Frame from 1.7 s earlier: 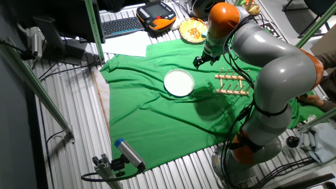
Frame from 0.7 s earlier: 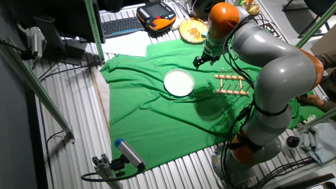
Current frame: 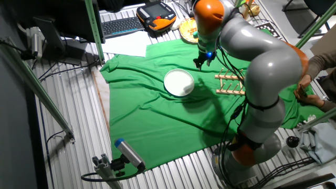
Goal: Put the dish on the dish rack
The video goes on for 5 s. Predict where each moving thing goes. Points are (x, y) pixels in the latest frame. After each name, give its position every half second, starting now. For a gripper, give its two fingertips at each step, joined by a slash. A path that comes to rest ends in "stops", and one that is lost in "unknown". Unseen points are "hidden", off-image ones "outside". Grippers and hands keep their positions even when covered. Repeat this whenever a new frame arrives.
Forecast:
gripper: (199, 69)/(207, 65) (202, 68)/(204, 67) (203, 67)/(203, 67) (203, 67)/(203, 67) (203, 67)/(203, 67) (203, 67)/(203, 67) (201, 68)/(202, 68) (194, 71)/(200, 69) (191, 73)/(198, 71) (188, 76)/(197, 74) (188, 78)/(197, 76)

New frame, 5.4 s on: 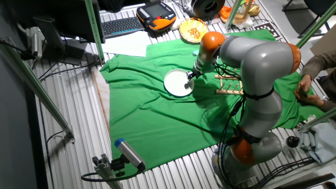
white round dish: (179, 83) (179, 83) (179, 84) (179, 84) (181, 80) (186, 74) (190, 71) (191, 71) (190, 68) (192, 67) (198, 66)
gripper: (189, 79)/(195, 77) (189, 80)/(195, 78) (190, 80)/(192, 79) (190, 78)/(191, 78) (193, 74)/(194, 74) (199, 69)/(199, 69) (204, 65)/(205, 65) (204, 65)/(205, 65) (204, 65)/(205, 65) (204, 65)/(205, 65) (210, 65)/(211, 65)

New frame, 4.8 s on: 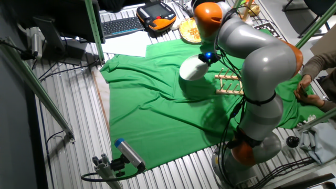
white round dish: (194, 67) (203, 65) (211, 62) (210, 62) (210, 60) (209, 59) (215, 59) (222, 58) (226, 58) (229, 57) (231, 58)
gripper: (208, 65)/(208, 65) (216, 61)/(217, 61) (224, 58)/(224, 58) (224, 58)/(224, 58) (224, 57)/(224, 58) (223, 58)/(224, 58) (229, 57)/(229, 57) (237, 54)/(238, 54) (242, 52)/(243, 52) (245, 51)/(246, 51) (245, 51)/(246, 50)

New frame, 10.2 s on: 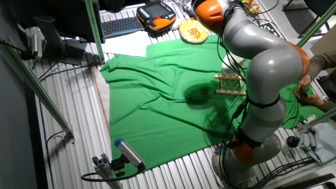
gripper: (247, 54)/(247, 53) (250, 54)/(251, 54) (249, 57)/(249, 56) (248, 58)/(249, 58) (247, 60)/(247, 60) (246, 60)/(247, 60) (245, 61)/(245, 61) stops

